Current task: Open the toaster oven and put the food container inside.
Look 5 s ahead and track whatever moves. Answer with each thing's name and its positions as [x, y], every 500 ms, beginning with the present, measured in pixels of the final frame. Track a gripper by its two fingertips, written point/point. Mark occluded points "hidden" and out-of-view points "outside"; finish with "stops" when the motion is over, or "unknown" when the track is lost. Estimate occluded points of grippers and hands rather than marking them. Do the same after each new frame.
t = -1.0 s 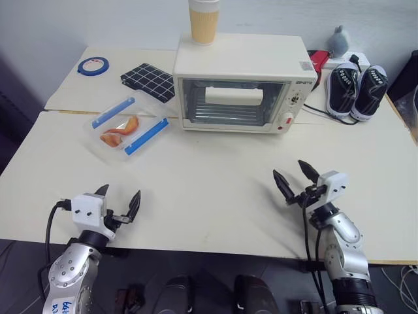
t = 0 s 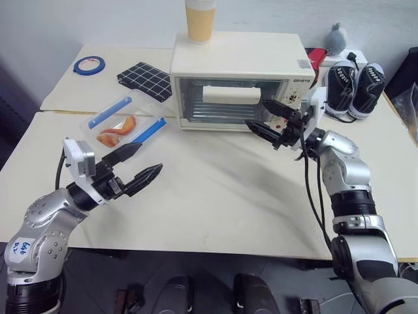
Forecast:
glass toaster oven door with white handle: [230, 103] [228, 117] [227, 133] [231, 143] [226, 152] stops
clear food container with blue clips: [125, 127] [123, 127] [121, 128] [129, 125] [127, 126] [128, 126] [125, 127] [121, 128] [115, 126] [107, 124] [109, 130]
left gripper: [142, 143]/[163, 164] [156, 126]/[169, 138] [173, 103]/[174, 106] [191, 131]/[193, 135] [173, 160]/[183, 166] [73, 172]/[100, 181] [89, 146]/[99, 160] [106, 120]/[98, 139] [95, 128]/[92, 136] [82, 130]/[81, 134] [76, 133]/[79, 137]
right gripper: [246, 121]/[262, 101] [239, 142]/[256, 121] [237, 169]/[253, 145] [261, 187]/[277, 164] [279, 185]/[300, 162] [242, 174]/[258, 145] [241, 179]/[257, 148] [240, 184]/[255, 151] [239, 182]/[254, 148] [239, 180]/[255, 146] [248, 178]/[263, 145]

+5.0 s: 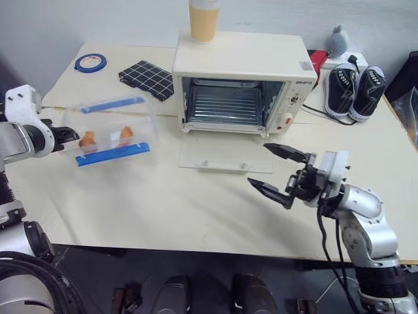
clear food container with blue clips: [109, 130] [157, 132] [205, 134] [219, 140] [221, 142] [221, 142] [233, 121] [230, 102] [222, 99] stops
left gripper: [76, 133]/[79, 137] [124, 134]/[126, 137] [171, 135]/[173, 137] [179, 143]/[181, 145] [176, 155]/[177, 157] [181, 156]/[182, 159] [201, 137]/[202, 140] [203, 116]/[204, 119] [189, 114]/[191, 116] [161, 131]/[168, 143] [132, 148]/[146, 169]
right gripper: [248, 178]/[263, 145] [255, 179]/[275, 148] [263, 180]/[288, 152] [257, 182]/[276, 160] [244, 185]/[253, 175] [229, 182]/[231, 180] [244, 147]/[245, 145] [245, 120]/[246, 118] [245, 120]/[246, 118] [249, 138]/[250, 136] [253, 155]/[254, 153]

